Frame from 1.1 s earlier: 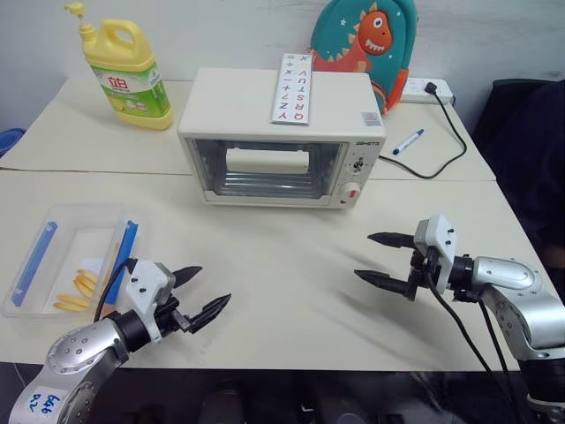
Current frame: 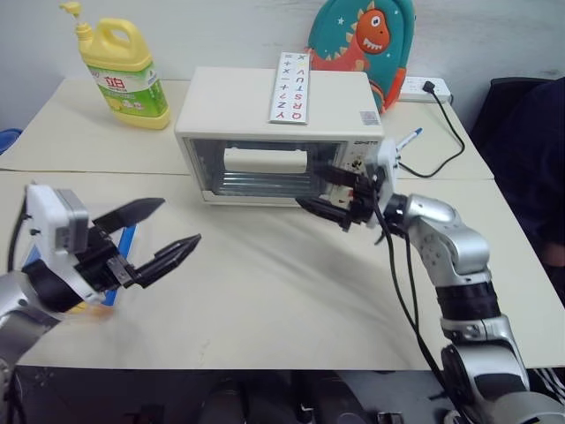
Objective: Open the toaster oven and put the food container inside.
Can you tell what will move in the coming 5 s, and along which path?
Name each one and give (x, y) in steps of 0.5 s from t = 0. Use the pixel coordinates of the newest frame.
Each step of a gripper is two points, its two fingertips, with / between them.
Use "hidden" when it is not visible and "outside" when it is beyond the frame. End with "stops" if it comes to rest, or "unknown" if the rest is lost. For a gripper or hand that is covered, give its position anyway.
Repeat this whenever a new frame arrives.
clear plastic food container with blue clips and fries: (72, 263) (72, 263) (72, 263) (72, 263) (72, 263) (72, 263) (72, 263) (72, 263) (73, 260) (75, 246) (169, 220)
glass oven door with white handle: (266, 171) (265, 180) (264, 197) (265, 217) (266, 235) stops
left gripper: (165, 200)/(201, 235) (154, 185)/(188, 213) (201, 169)/(202, 172) (213, 207)/(214, 212) (215, 244)/(216, 248) (185, 256)/(191, 262) (35, 314)/(73, 307) (38, 305)/(42, 311) (71, 294)/(65, 301) (48, 275)/(45, 283) (122, 223)/(120, 231)
right gripper: (311, 169)/(295, 199) (295, 181)/(281, 212) (295, 206)/(283, 241) (327, 209)/(316, 250) (351, 208)/(344, 255) (320, 195)/(325, 246) (299, 192)/(308, 238) (302, 196)/(310, 242) (310, 199)/(314, 244) (322, 206)/(325, 252) (346, 215)/(343, 259)

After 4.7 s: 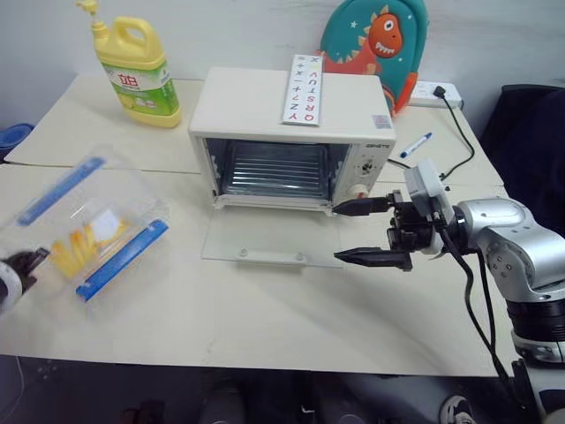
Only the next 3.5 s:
clear plastic food container with blue clips and fries: (88, 230) (224, 213) (259, 213) (260, 214) (259, 215) (265, 188) (268, 164) (267, 160)
left gripper: (48, 251)/(44, 259) (171, 205)/(171, 212) (215, 188)/(214, 195) (184, 160)/(188, 164) (191, 231)/(195, 235) (224, 236)/(225, 239) (238, 202)/(239, 205) (192, 207)/(201, 231)
right gripper: (331, 210)/(334, 254) (355, 218)/(350, 262) (371, 218)/(358, 261) (369, 224)/(358, 255) (332, 251)/(328, 262) (300, 222)/(299, 225) (300, 190)/(299, 193) (332, 222)/(331, 225)

